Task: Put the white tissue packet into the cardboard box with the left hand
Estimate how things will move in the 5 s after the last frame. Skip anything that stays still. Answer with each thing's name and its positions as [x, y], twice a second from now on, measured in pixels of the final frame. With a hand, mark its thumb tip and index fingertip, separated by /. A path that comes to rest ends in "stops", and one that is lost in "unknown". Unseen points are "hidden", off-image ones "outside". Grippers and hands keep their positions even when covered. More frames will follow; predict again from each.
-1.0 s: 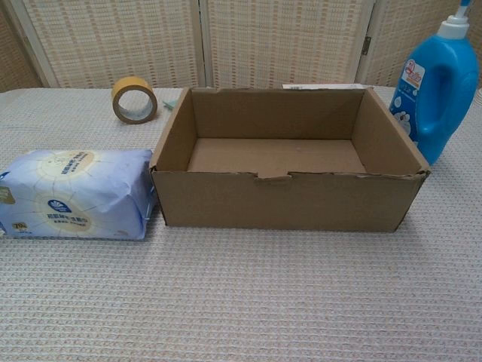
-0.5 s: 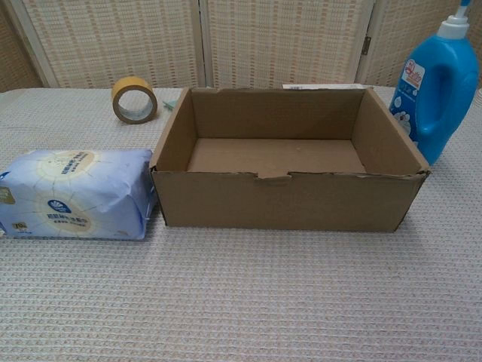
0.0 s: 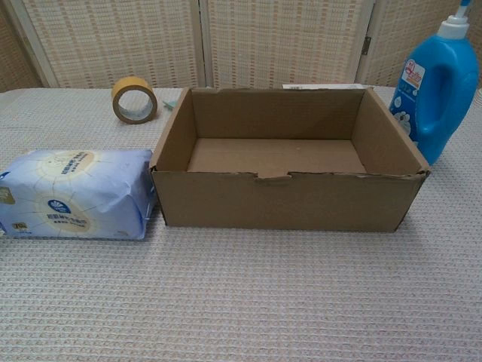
pale lavender-white tissue packet: [75, 195] [75, 195] [75, 195] [75, 195] [74, 195] [68, 196] [45, 155] [45, 83] [169, 45] [291, 68] [322, 72]
left robot hand: outside [0, 189]/[29, 101] [60, 215]/[109, 133] [74, 214]/[120, 144] [78, 217]/[123, 151] [74, 213]/[111, 156] [47, 172]/[85, 115] [50, 102]/[90, 41] [179, 65]/[212, 0] [294, 90]/[338, 11] [325, 94]/[361, 21]

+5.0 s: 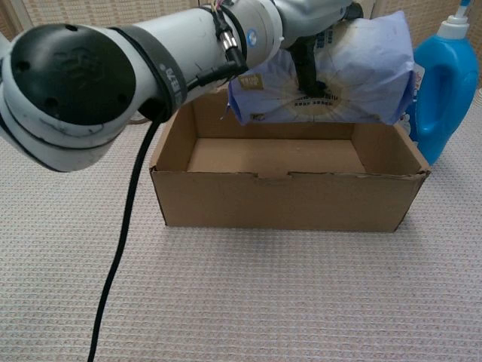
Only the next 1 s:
pale lavender-white tissue packet: [322, 72] [313, 143] [313, 152]
left robot hand: [325, 94]/[361, 21] [297, 82]/[335, 0] [133, 14]/[173, 0]

